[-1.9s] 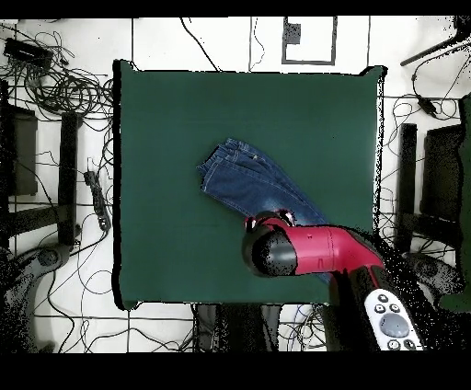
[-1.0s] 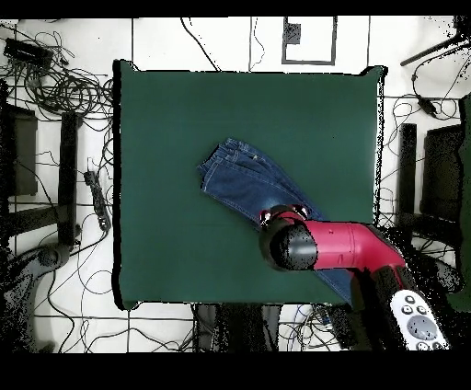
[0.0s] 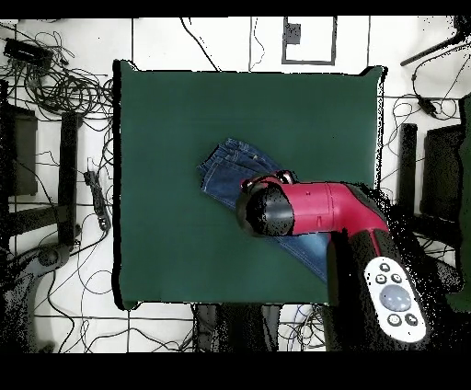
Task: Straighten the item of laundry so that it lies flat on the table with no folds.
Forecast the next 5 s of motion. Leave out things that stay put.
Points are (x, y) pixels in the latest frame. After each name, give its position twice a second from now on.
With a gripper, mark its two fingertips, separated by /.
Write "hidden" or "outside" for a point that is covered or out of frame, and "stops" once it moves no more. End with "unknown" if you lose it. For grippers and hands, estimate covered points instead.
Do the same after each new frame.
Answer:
gripper: (262, 179)/(278, 175) (252, 161)/(268, 157) (234, 157)/(249, 153) (222, 157)/(237, 153) (218, 161)/(233, 157) (211, 165)/(226, 161) (207, 165)/(221, 161) (213, 158)/(227, 155) (217, 154)/(231, 150) (219, 153)/(233, 149) (222, 147)/(237, 144)

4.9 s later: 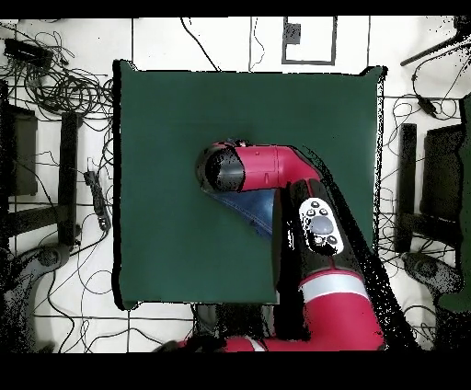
gripper: (221, 149)/(236, 146) (222, 145)/(237, 142) (218, 152)/(232, 149) (215, 157)/(230, 157) (220, 152)/(235, 154) (223, 152)/(238, 154) (220, 164)/(234, 166) (211, 168)/(226, 171) (216, 168)/(230, 171) (219, 166)/(233, 170) (219, 166)/(232, 169)

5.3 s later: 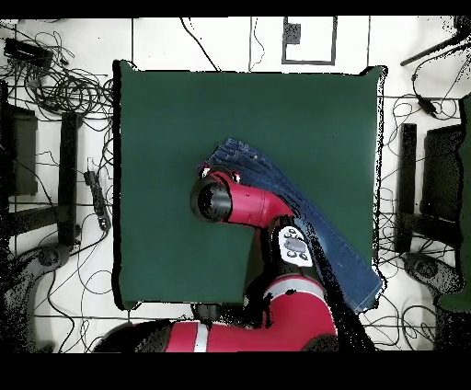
gripper: (223, 168)/(223, 168) (223, 168)/(223, 168) (225, 172)/(225, 172) (234, 174)/(234, 174) (245, 177)/(245, 177) (251, 189)/(251, 189) (269, 202)/(269, 202) (282, 206)/(282, 206) (289, 208)/(289, 208) (298, 209)/(298, 209) (309, 212)/(309, 212)

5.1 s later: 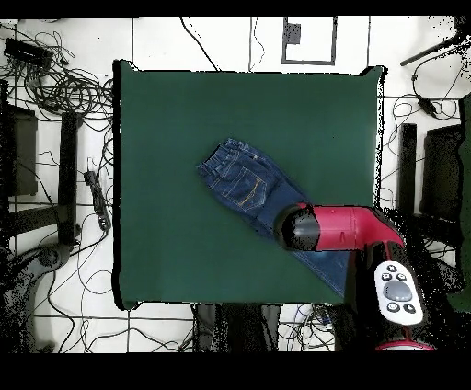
gripper: (311, 213)/(311, 213) (311, 215)/(311, 215) (311, 222)/(311, 222) (316, 228)/(316, 228) (316, 229)/(316, 229) (313, 226)/(313, 226) (324, 231)/(324, 231) (333, 238)/(333, 238) (332, 238)/(332, 238) (331, 235)/(331, 235) (337, 240)/(337, 240)

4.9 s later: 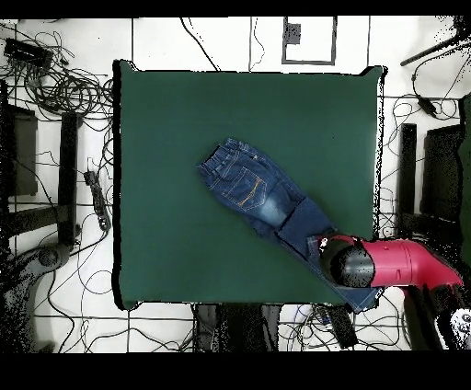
gripper: (335, 238)/(335, 238) (341, 240)/(341, 240) (345, 245)/(345, 245) (343, 248)/(343, 248) (344, 250)/(344, 250) (349, 254)/(349, 254) (354, 260)/(354, 260) (356, 262)/(356, 262) (361, 268)/(361, 268) (367, 273)/(367, 273) (367, 277)/(367, 277)

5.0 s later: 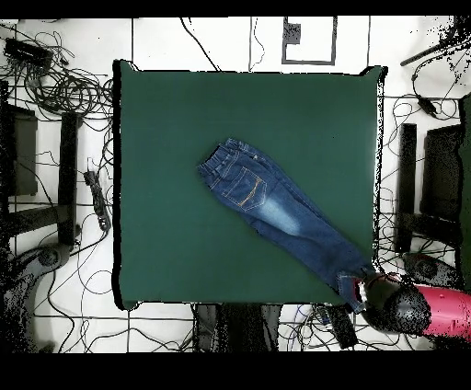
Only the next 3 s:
gripper: (367, 277)/(367, 277) (362, 280)/(362, 280) (354, 279)/(354, 279) (345, 281)/(359, 277) (345, 279)/(359, 275) (340, 268)/(355, 264) (324, 258)/(338, 253)

